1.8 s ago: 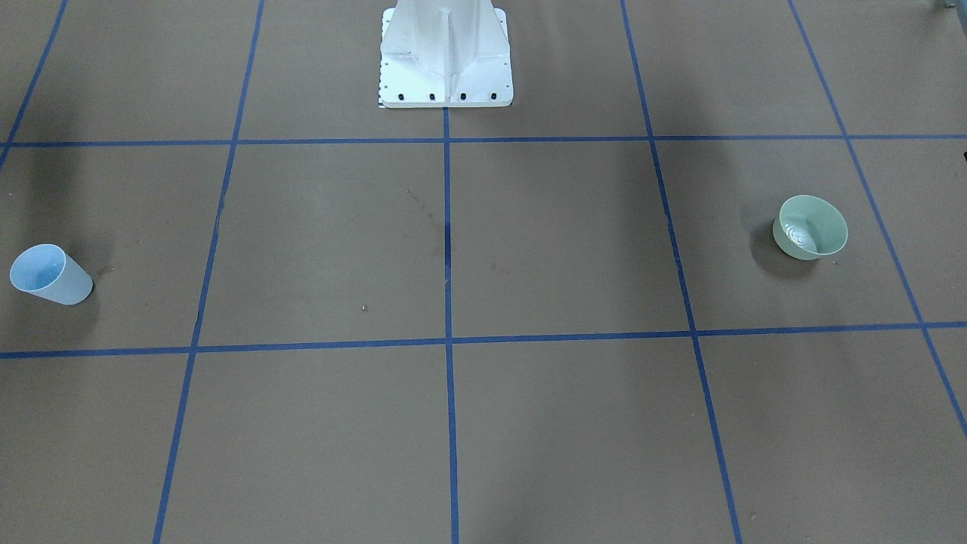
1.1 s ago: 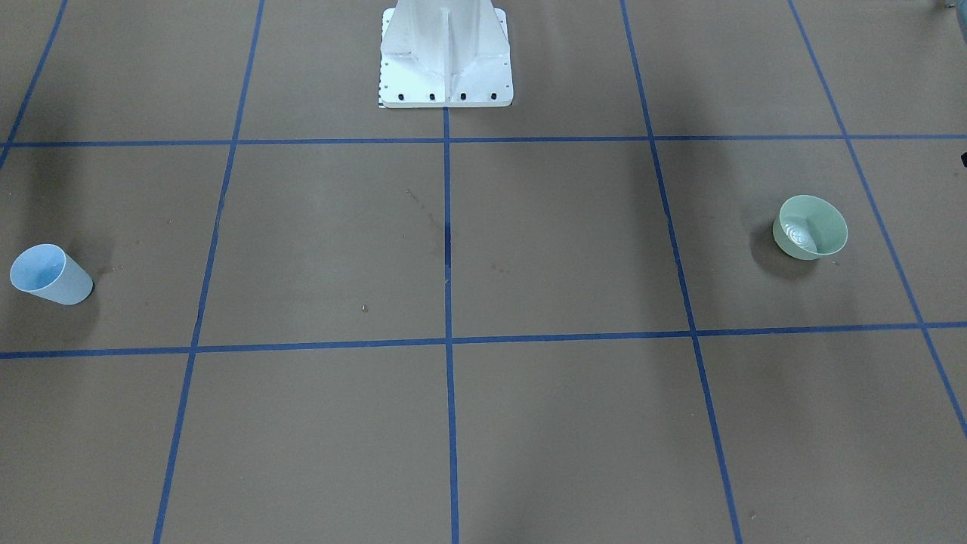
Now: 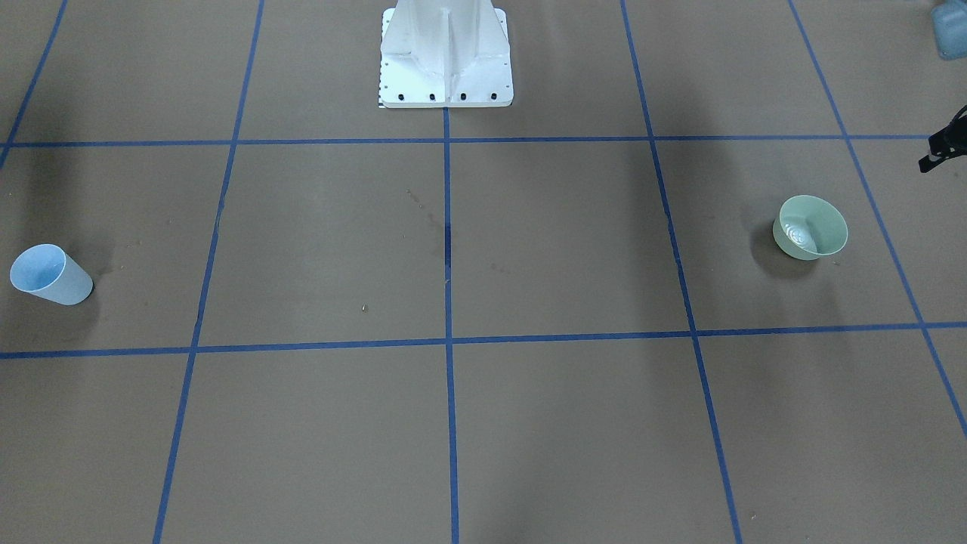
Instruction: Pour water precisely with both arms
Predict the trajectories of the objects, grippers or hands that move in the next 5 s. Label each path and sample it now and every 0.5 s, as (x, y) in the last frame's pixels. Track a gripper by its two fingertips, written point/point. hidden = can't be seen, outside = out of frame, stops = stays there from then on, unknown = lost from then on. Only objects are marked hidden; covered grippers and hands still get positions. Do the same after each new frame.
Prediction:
pale green bowl: (810, 228) (810, 228) (803, 230) (796, 231) (765, 231) (644, 225) (522, 219) (480, 220) (462, 222) (444, 225) (440, 225)
robot's left gripper: outside/(923, 169) (915, 219)/(867, 211) (869, 232)/(825, 223) (840, 240)/(820, 235) (803, 244)/(802, 243) (714, 242)/(712, 241) (555, 224)/(554, 224) (479, 221)/(478, 221) (471, 222)/(469, 222) (485, 224)/(453, 223) (509, 227)/(456, 226)

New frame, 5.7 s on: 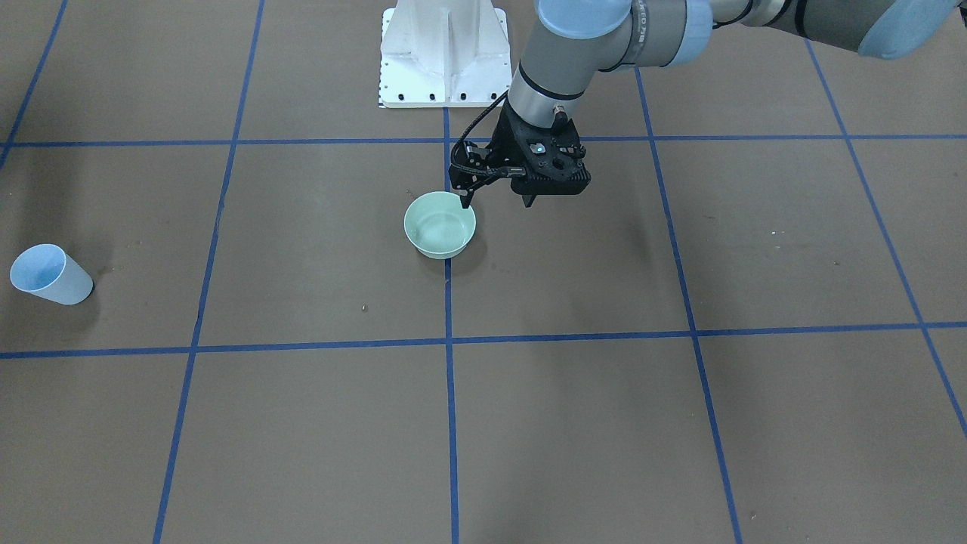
robot's left gripper: (524, 203)/(467, 203) (529, 202)/(471, 201) (538, 203)/(482, 203) (544, 203)/(488, 204) (545, 203)/(489, 204) (546, 204)/(489, 203) (546, 204)/(489, 203) (548, 205)/(491, 205) stops
robot's right gripper: outside outside outside outside outside (8, 216)/outside (39, 225)/outside (50, 240)/outside (57, 244)/(6, 278) (68, 244)/(19, 279) (78, 252)/(29, 287)

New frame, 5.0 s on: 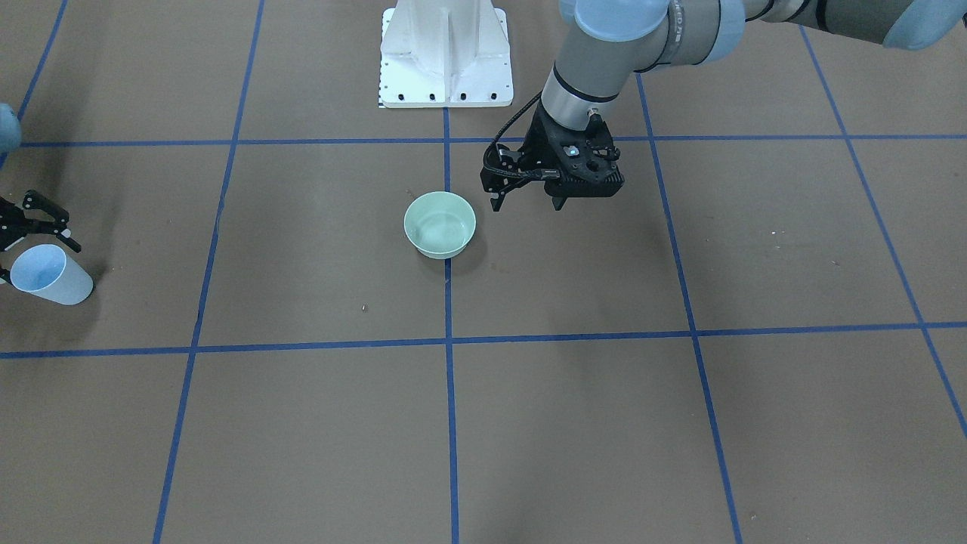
light blue cup: (50, 275) (50, 275) (52, 276) (58, 278) (77, 280) (145, 283) (212, 286) (279, 259) (344, 223) (406, 189) (403, 190)
robot's left gripper: (554, 206)/(497, 205) (556, 206)/(499, 206) (556, 206)/(500, 206) (557, 207)/(501, 207) (562, 210)/(505, 209) (615, 227)/(557, 224) (681, 243)/(623, 239) (734, 247)/(676, 246) (763, 233)/(707, 236) stops
robot's right gripper: (78, 252)/(29, 287) (78, 258)/(29, 293) (82, 260)/(33, 295) (81, 265)/(42, 294) (94, 272)/(57, 300) (144, 297)/(106, 327) (260, 276)/(222, 304) (349, 214)/(314, 237) (393, 185)/(361, 205) (411, 186)/(383, 203) (412, 187)/(387, 202)

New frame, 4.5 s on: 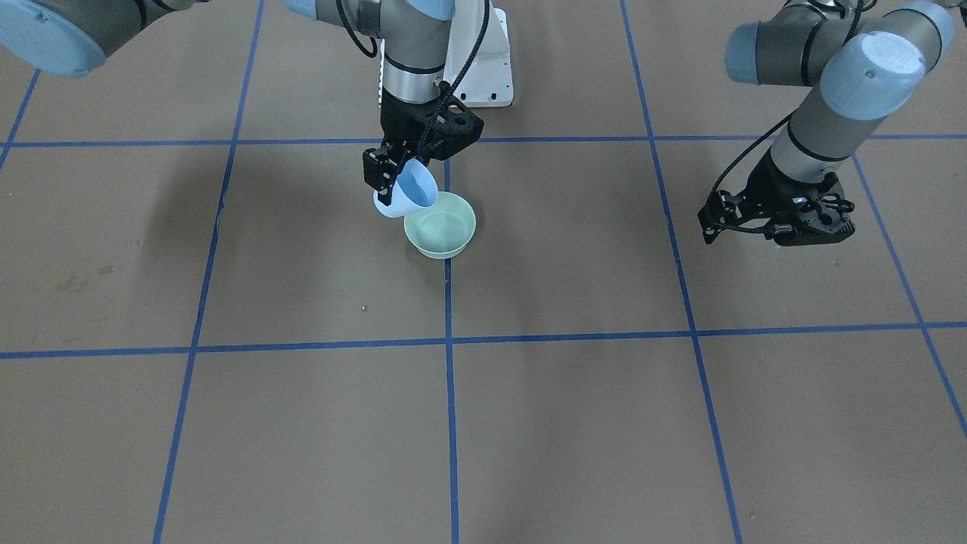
light blue cup: (406, 189) (403, 190) (398, 190) (390, 189) (383, 188) (384, 186) (390, 183) (374, 177) (346, 175) (273, 197) (199, 217)
robot's right gripper: (411, 186)/(383, 203) (413, 187)/(388, 202) (395, 187)/(373, 200) (384, 188)/(367, 201) (379, 185)/(365, 197) (378, 183)/(365, 194) (388, 183)/(372, 191) (388, 177)/(359, 185) (362, 179)/(323, 190) (285, 207)/(241, 220) (191, 233)/(148, 247)

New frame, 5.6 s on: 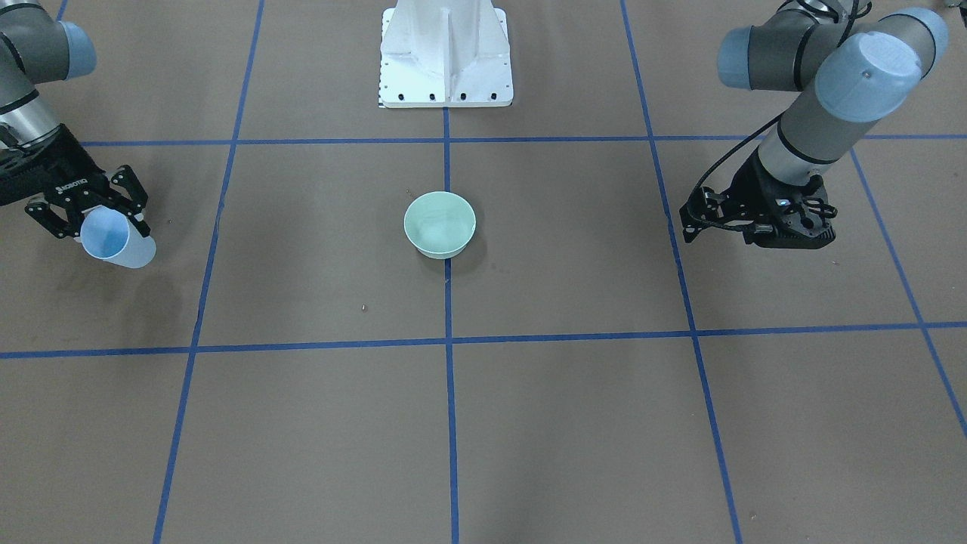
light blue cup: (116, 239) (91, 242) (65, 245) (47, 247) stops
robot's left gripper: (742, 239)/(687, 237) (741, 239)/(686, 237) (741, 239)/(686, 237) (741, 240)/(685, 237) (740, 240)/(684, 237) (730, 238)/(675, 237) (656, 223)/(603, 224) (558, 198)/(507, 198) (510, 210)/(463, 211) (501, 214)/(466, 215) (490, 214)/(463, 215)
robot's right gripper: (112, 244)/(73, 258) (83, 246)/(45, 260) (76, 245)/(38, 259) (79, 239)/(27, 259) (64, 223)/(13, 243) (51, 201)/(1, 223) (18, 179)/outside outside outside outside outside

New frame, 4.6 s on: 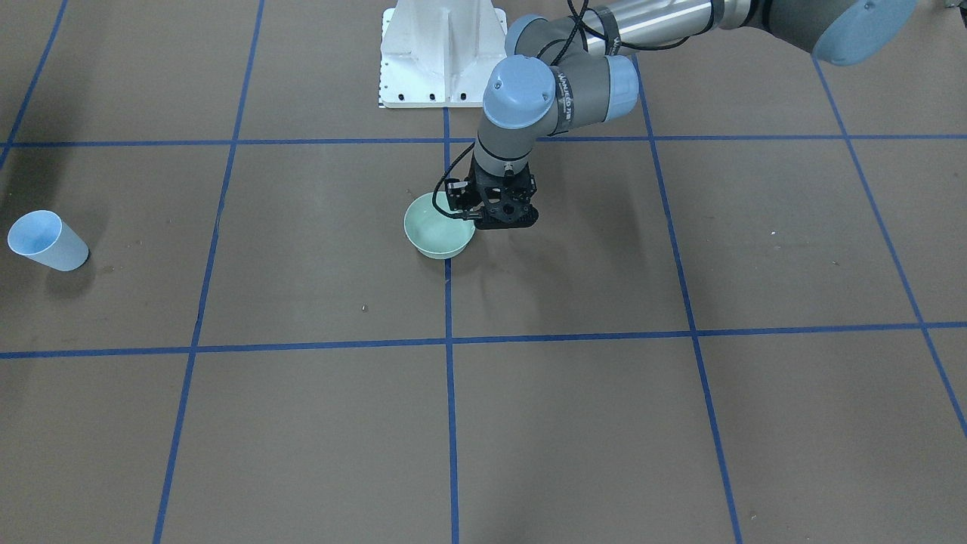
pale green bowl: (440, 225) (440, 224) (441, 222) (524, 230) (613, 237) (692, 238) (770, 240) (789, 240) stops
robot's left gripper: (499, 213)/(466, 215) (488, 215)/(464, 216) (475, 217)/(474, 217) (528, 232)/(527, 232) (691, 235)/(690, 235) (787, 235)/(786, 235) (820, 243)/(819, 242) (823, 241)/(822, 241) (827, 240)/(823, 239) (863, 241)/(823, 234) (943, 243)/(886, 235)

